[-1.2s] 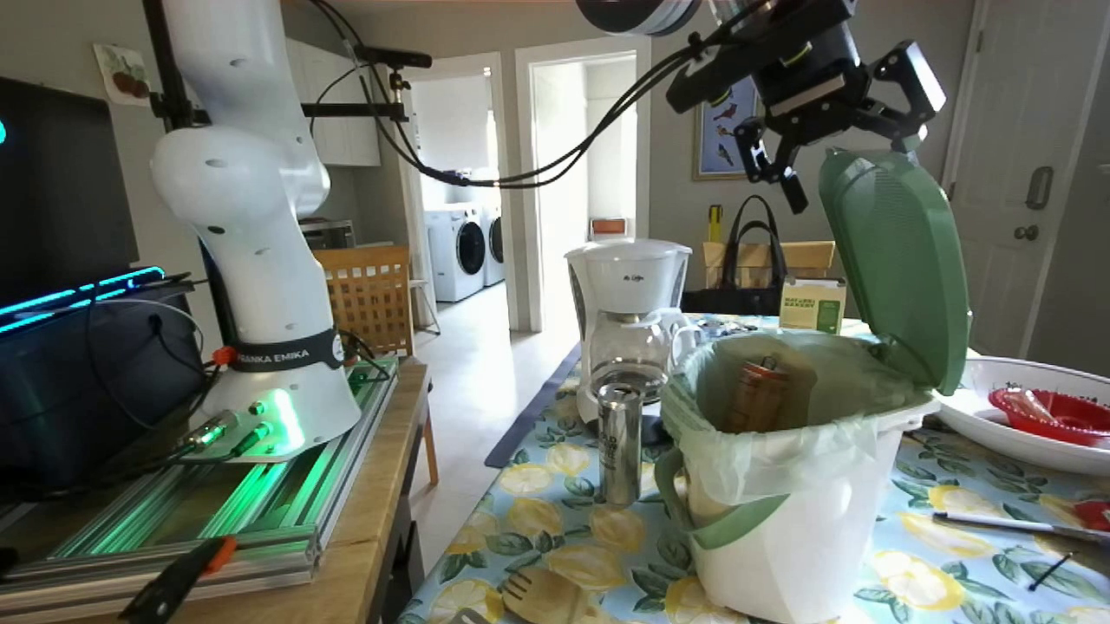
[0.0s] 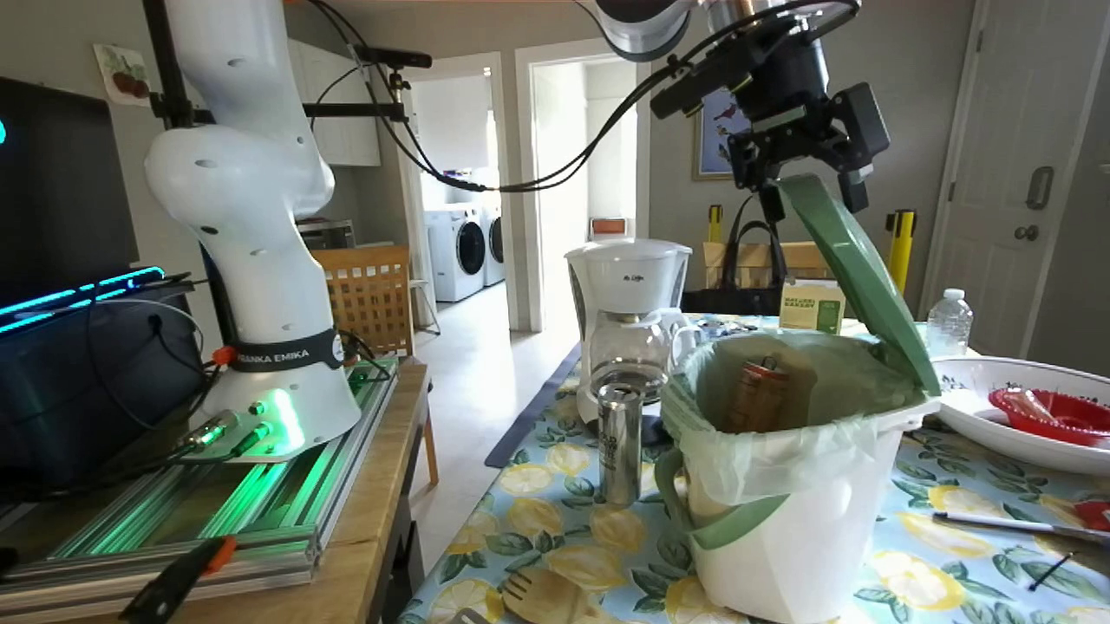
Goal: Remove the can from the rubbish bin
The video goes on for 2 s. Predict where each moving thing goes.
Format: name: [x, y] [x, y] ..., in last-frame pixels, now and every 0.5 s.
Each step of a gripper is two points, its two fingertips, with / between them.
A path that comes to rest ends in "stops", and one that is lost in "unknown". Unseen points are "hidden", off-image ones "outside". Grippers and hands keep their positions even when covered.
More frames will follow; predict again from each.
green bin lid: [860, 281] [821, 291] [800, 318] [780, 346] [760, 374]
white rubbish bin: [791, 471] [773, 465] [766, 463] [760, 462] [754, 461]
gripper: [855, 211]/[781, 222] [826, 220]/[760, 224] [800, 231]/[740, 232] [765, 249]/[709, 245] [743, 256]/[688, 250]

